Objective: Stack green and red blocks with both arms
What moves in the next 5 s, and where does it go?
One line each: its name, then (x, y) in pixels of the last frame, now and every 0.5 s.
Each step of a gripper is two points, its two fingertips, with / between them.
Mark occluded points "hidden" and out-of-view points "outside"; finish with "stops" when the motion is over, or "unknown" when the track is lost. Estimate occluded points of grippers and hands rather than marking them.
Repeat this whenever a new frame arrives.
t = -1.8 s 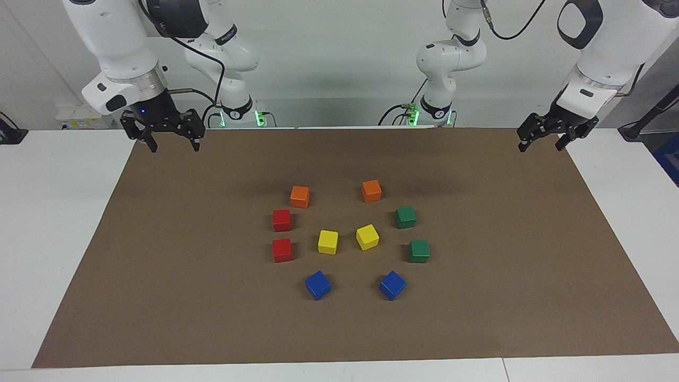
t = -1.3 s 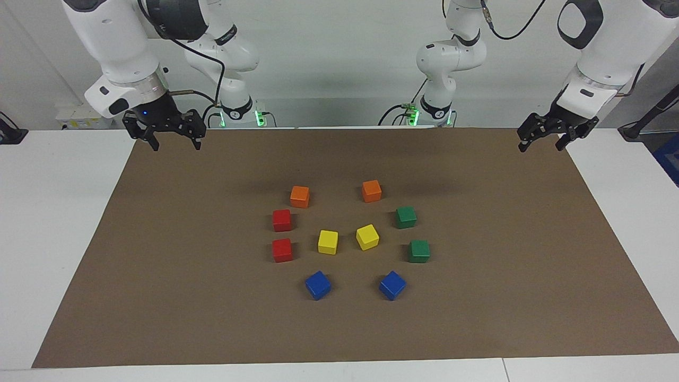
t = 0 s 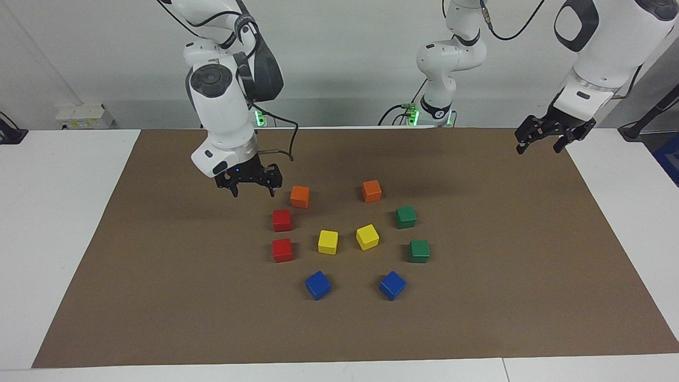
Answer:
red block: (282, 220) (282, 220) (282, 220) (282, 220) (259, 220) (209, 236) (198, 242) stops
green block: (405, 218) (405, 218) (405, 218) (405, 218) (405, 218) (405, 218) (406, 218) (430, 213) (489, 198) (525, 190) (520, 198)
robot's left gripper: (511, 157)/(545, 157) (448, 174)/(480, 175) (411, 204)/(441, 205) (396, 220)/(424, 219) (392, 221)/(419, 219) (392, 221)/(416, 218) (396, 222)/(411, 220) (426, 214)/(442, 211) (488, 188)/(505, 187) (515, 194)/(530, 193) (509, 200)/(524, 200)
robot's right gripper: (243, 204)/(276, 204) (259, 213)/(290, 211) (266, 219)/(295, 217) (275, 222)/(294, 221) (224, 224)/(243, 223) (183, 240)/(202, 238) (188, 243)/(206, 240) (191, 242)/(208, 240) (181, 242)/(212, 237) (191, 218)/(228, 216) (255, 243)/(290, 240)

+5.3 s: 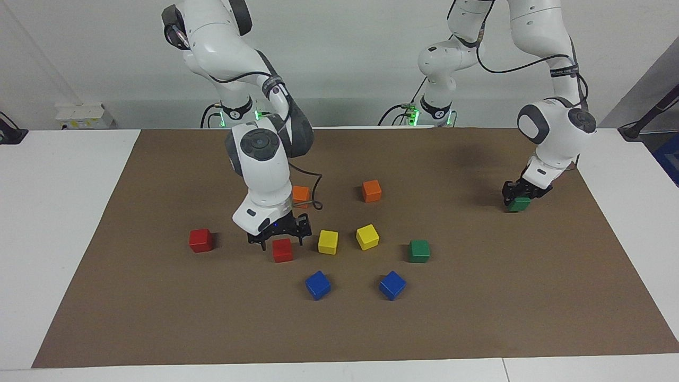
red block: (282, 250) (282, 250) (282, 250) (280, 249) (257, 241) (191, 226) (179, 229) (184, 231) (190, 234) stops
green block: (419, 251) (419, 251) (419, 251) (419, 251) (419, 251) (419, 251) (419, 251) (419, 251) (420, 251) (427, 247) (461, 227)
robot's left gripper: (507, 205)/(522, 204) (505, 206)/(519, 206) (506, 206)/(522, 205) (517, 198)/(545, 199) (476, 206)/(507, 209) (426, 233)/(457, 238) (415, 250)/(445, 255) (408, 250)/(438, 256) (406, 250)/(435, 256) (412, 251)/(429, 254) (460, 224)/(478, 225)
robot's right gripper: (266, 248)/(299, 244) (260, 252)/(292, 249) (265, 252)/(296, 248) (268, 251)/(295, 248) (251, 238)/(270, 236) (178, 223)/(199, 220) (169, 230)/(189, 227) (179, 231)/(199, 228) (183, 234)/(202, 231) stops

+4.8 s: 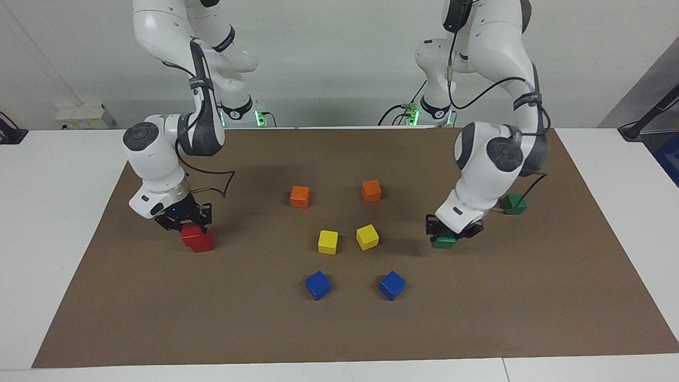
green block: (443, 238) (493, 208) (537, 199) (535, 199) (530, 199) (527, 198) stops
robot's left gripper: (428, 242)/(446, 244) (504, 198)/(523, 199) (527, 202)/(544, 202) (525, 202)/(540, 202) (521, 202)/(537, 201) (518, 202)/(534, 201) (516, 199)/(532, 199) (512, 197)/(539, 197) (531, 197)/(561, 197) (535, 186)/(566, 182) (529, 172)/(561, 169)
robot's right gripper: (185, 234)/(204, 232) (185, 234)/(204, 232) (189, 234)/(208, 232) (190, 234)/(208, 231) (188, 234)/(207, 232) (188, 234)/(207, 232) (186, 234)/(205, 232) (186, 234)/(205, 232) (178, 233)/(210, 229) (163, 210)/(199, 205) (148, 147)/(188, 144)

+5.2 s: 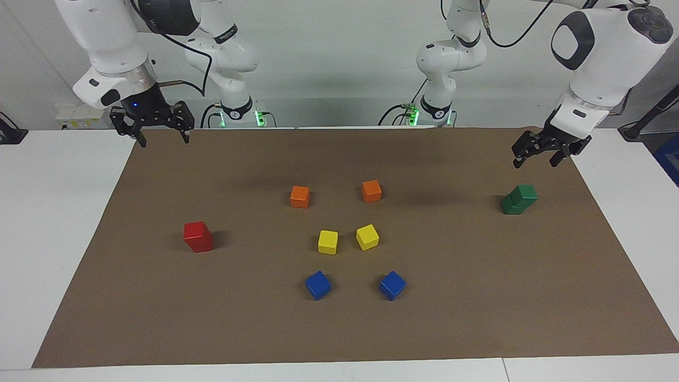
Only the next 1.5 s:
robot's left gripper: (517, 164)/(551, 162) (515, 152)/(550, 151) (509, 147)/(543, 146) (515, 151)/(550, 150)

